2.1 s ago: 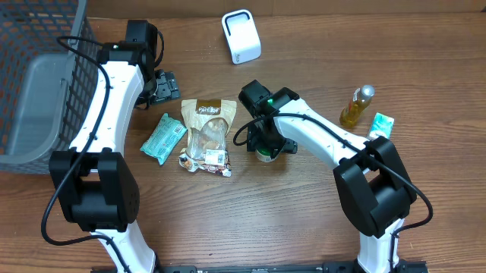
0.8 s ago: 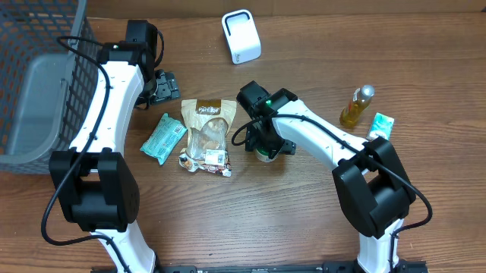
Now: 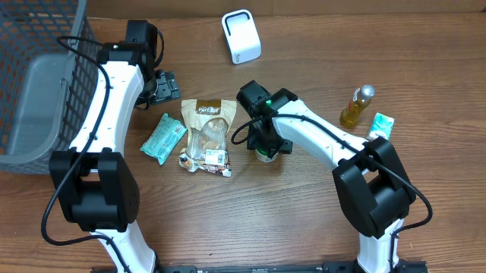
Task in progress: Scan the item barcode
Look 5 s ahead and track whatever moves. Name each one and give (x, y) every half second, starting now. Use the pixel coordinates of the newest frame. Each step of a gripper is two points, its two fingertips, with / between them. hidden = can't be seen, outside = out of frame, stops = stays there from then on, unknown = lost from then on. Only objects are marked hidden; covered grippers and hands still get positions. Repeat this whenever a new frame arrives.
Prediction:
white jar with green lid: (267, 147) (267, 147) (271, 152) (270, 159) (259, 169) (254, 172) (248, 173) stops
robot's right gripper: (259, 146)/(281, 148) (258, 146)/(282, 148) (264, 151)/(285, 153) (262, 154)/(282, 161) (250, 164)/(269, 173) (244, 167)/(263, 179) (238, 166)/(257, 179) stops

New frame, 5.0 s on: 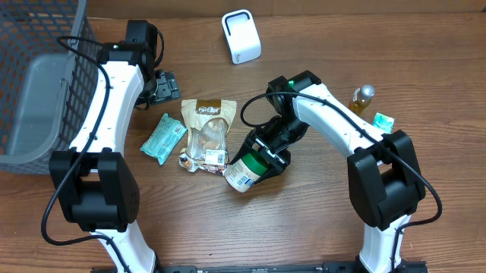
white jar with green lid: (245, 173) (247, 171) (248, 129) (249, 87) (250, 46) (245, 28) (239, 10) (238, 6) (237, 7) (249, 28) (281, 80)
robot's right gripper: (236, 165)/(254, 179) (237, 164)/(256, 177) (254, 148)/(274, 155) (264, 116)/(284, 120) (246, 46)/(267, 49) (240, 20)/(260, 20) (235, 9)/(254, 8) (234, 13)/(253, 11) (234, 15)/(253, 14) (240, 19)/(259, 18) (276, 84)/(298, 82)

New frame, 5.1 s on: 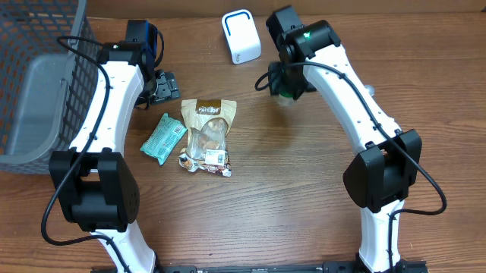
white jar with green lid: (287, 90) (297, 121) (302, 132) (302, 132) (303, 132) (307, 133) (332, 137) (342, 139) (344, 138) (347, 137) (350, 136)
robot's right gripper: (280, 95)/(301, 92) (291, 134)/(311, 131) (292, 136)/(325, 130) (273, 100)/(309, 97) (254, 101)/(257, 101) (276, 127)/(280, 128) (320, 132)/(324, 132) (319, 136)/(324, 136) (324, 153)/(329, 153) (328, 139)/(334, 138) (328, 134)/(335, 133)

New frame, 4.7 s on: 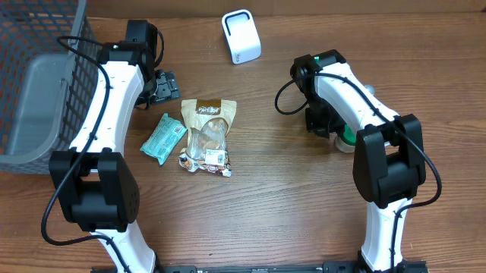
beige and clear snack bag: (207, 136) (207, 136) (207, 136) (207, 136) (208, 136) (218, 137) (235, 138) (237, 137) (238, 137) (234, 136) (231, 136)
robot's right gripper: (333, 137)/(339, 135) (300, 128)/(310, 129) (228, 117)/(248, 116) (206, 121)/(238, 119) (208, 123)/(240, 123) (227, 135)/(259, 135) (253, 125)/(287, 130) (249, 130)/(275, 128) (263, 141)/(266, 141) (256, 160)/(259, 160) (228, 168)/(232, 167)

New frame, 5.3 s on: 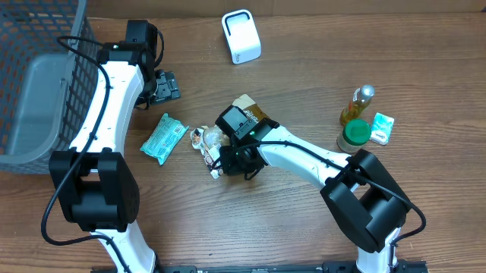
beige and clear snack bag: (231, 136) (231, 135) (231, 135) (232, 136) (232, 136) (240, 149) (240, 153) (239, 153) stops
robot's right gripper: (229, 169)/(235, 169) (224, 164)/(230, 163) (218, 142)/(222, 141) (229, 121)/(231, 121) (235, 135)/(237, 135) (236, 147)/(241, 146) (235, 149)/(243, 148) (238, 167)/(245, 166) (233, 182)/(239, 181) (235, 183)/(238, 183) (225, 176)/(229, 175)

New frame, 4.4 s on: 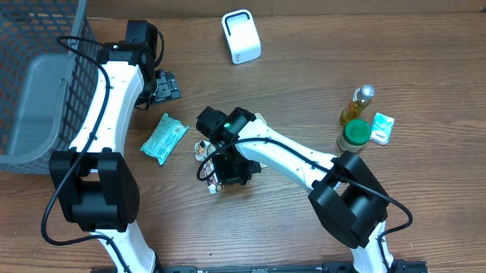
beige and clear snack bag: (238, 153) (237, 152) (236, 150) (236, 149) (236, 148) (238, 146) (242, 143) (244, 142) (245, 141) (245, 141) (249, 138)
robot's right gripper: (234, 182)/(237, 181) (228, 178)/(232, 178) (218, 170)/(223, 169) (216, 170)/(223, 168) (215, 167)/(222, 166) (216, 163)/(223, 161) (220, 159)/(227, 157) (222, 156)/(229, 155) (222, 156)/(229, 155) (222, 156)/(229, 154) (225, 153)/(232, 151)

